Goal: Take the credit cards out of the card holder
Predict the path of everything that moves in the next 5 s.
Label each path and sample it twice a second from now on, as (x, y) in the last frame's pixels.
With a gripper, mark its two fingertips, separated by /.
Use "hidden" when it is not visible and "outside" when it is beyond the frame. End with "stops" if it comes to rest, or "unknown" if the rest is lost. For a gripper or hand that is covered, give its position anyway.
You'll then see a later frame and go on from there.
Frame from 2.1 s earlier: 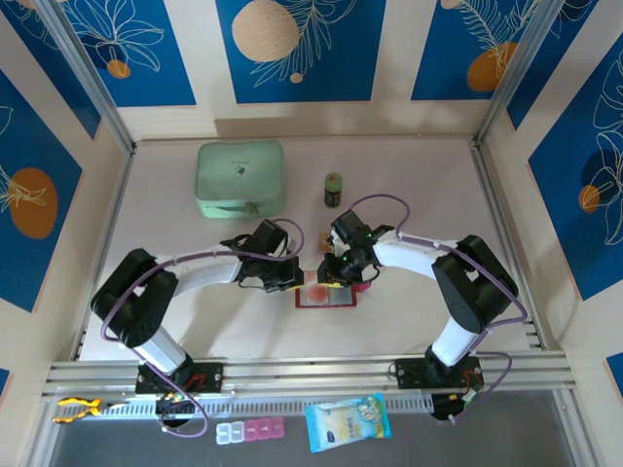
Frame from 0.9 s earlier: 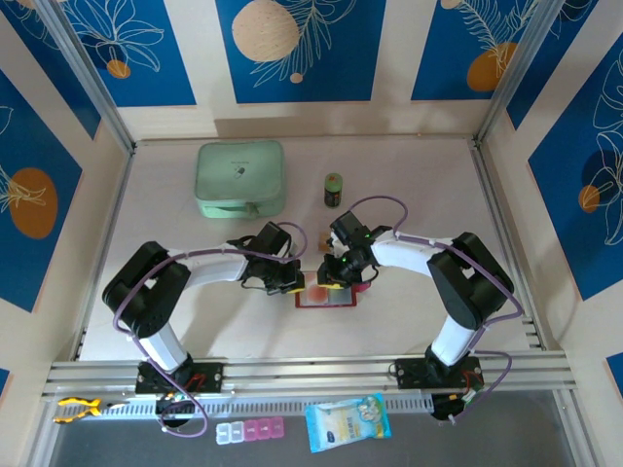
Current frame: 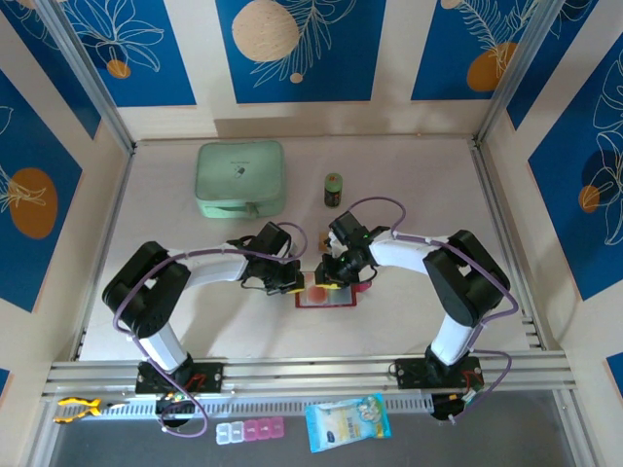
red and white credit card: (316, 289) (316, 289) (316, 289) (316, 289) (316, 289) (316, 289) (315, 289) (315, 288) (315, 288) (319, 288) (331, 286)
robot's right gripper: (319, 284)/(325, 285) (323, 284)/(330, 285) (324, 284)/(330, 284) (325, 280)/(332, 281) (324, 281)/(331, 282) (324, 283)/(330, 285) (324, 284)/(328, 285) (323, 283)/(326, 285) (322, 283)/(325, 284) (329, 284)/(330, 284) (339, 279)/(340, 280)

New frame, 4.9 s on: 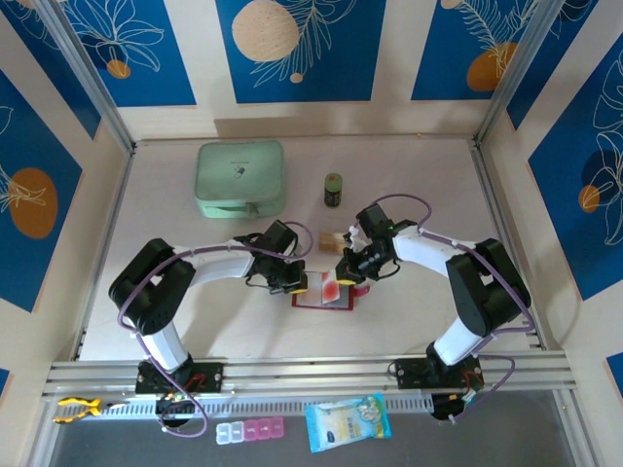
red and white credit card: (331, 286) (332, 285) (332, 287) (333, 289) (333, 287) (333, 285) (333, 282) (336, 262) (340, 225) (344, 212) (342, 219)
robot's left gripper: (305, 290)/(305, 290) (305, 292)/(305, 292) (306, 294)/(306, 294) (306, 294)/(306, 294) (306, 294)/(306, 294) (306, 294)/(306, 294) (303, 286)/(306, 285) (289, 277)/(293, 276) (285, 277)/(289, 276) stops
robot's right gripper: (338, 280)/(339, 280) (338, 279)/(339, 279) (336, 281)/(337, 281) (336, 283)/(339, 283) (336, 287)/(339, 287) (338, 286)/(338, 286) (338, 276)/(339, 276) (343, 258)/(343, 258) (346, 223)/(346, 222) (348, 209)/(348, 209) (346, 215)/(346, 215)

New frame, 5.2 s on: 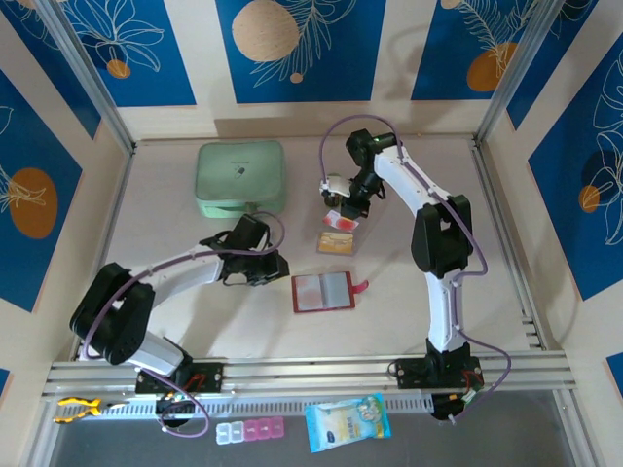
robot's left gripper: (282, 275)/(286, 274) (278, 279)/(282, 278) (278, 280)/(282, 278) (289, 286)/(293, 285) (297, 292)/(299, 292) (297, 294)/(297, 294) (295, 296)/(295, 296) (294, 297)/(294, 297) (292, 297)/(292, 297) (289, 294)/(289, 294) (289, 289)/(291, 289)
robot's right gripper: (345, 218)/(345, 218) (340, 227)/(340, 226) (340, 208)/(340, 206) (338, 221)/(338, 221) (338, 253)/(338, 253) (316, 280)/(323, 281) (310, 290)/(317, 291) (311, 292)/(318, 293) (316, 289)/(322, 290) stops

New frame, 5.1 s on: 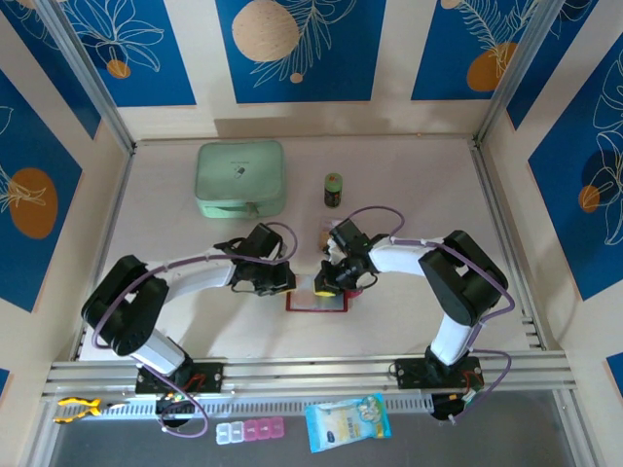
robot's left gripper: (290, 288)/(293, 287) (296, 285)/(302, 282) (295, 289)/(302, 286) (300, 289)/(305, 287) (303, 290)/(308, 287) (317, 285)/(321, 284) (330, 290)/(337, 288) (323, 287)/(336, 283) (318, 279)/(329, 275) (290, 289)/(297, 287) (288, 295)/(294, 294)
robot's right gripper: (317, 292)/(319, 293) (317, 292)/(319, 292) (317, 292)/(318, 292) (317, 292)/(318, 292) (319, 285)/(323, 286) (332, 275)/(336, 277) (339, 274)/(343, 276) (342, 275)/(346, 276) (341, 277)/(345, 278) (318, 289)/(321, 290) (325, 303)/(327, 303)

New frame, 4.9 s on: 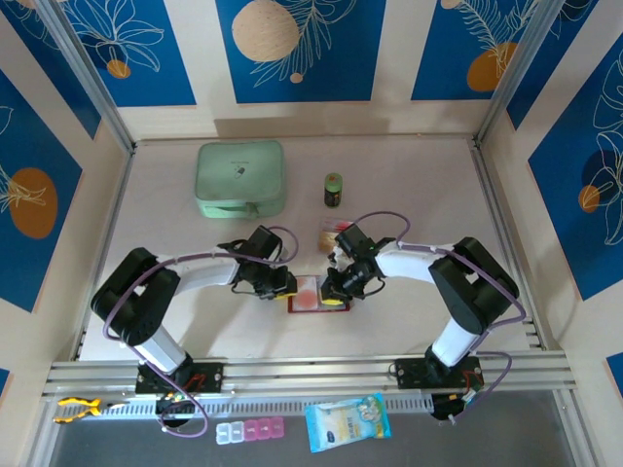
robot's left gripper: (289, 294)/(294, 292) (286, 297)/(291, 295) (296, 300)/(299, 299) stops

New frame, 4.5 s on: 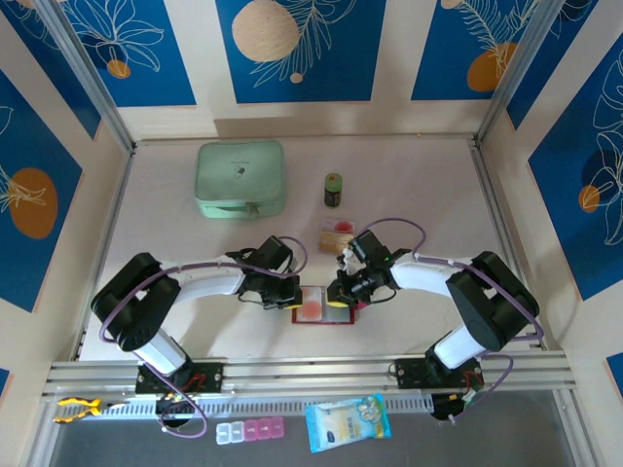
red and white credit card: (311, 304) (311, 304) (311, 304) (311, 304) (312, 304) (313, 304) (314, 304) (314, 303) (315, 303) (322, 303) (328, 303)
robot's right gripper: (328, 302)/(330, 302) (318, 302)/(323, 303) (317, 302)/(323, 304) (316, 302)/(320, 303) (318, 302)/(324, 303) (319, 298)/(325, 299) (323, 298)/(328, 300) (323, 302)/(328, 303) (323, 301)/(325, 302) (334, 301)/(335, 301) (340, 297)/(341, 298)

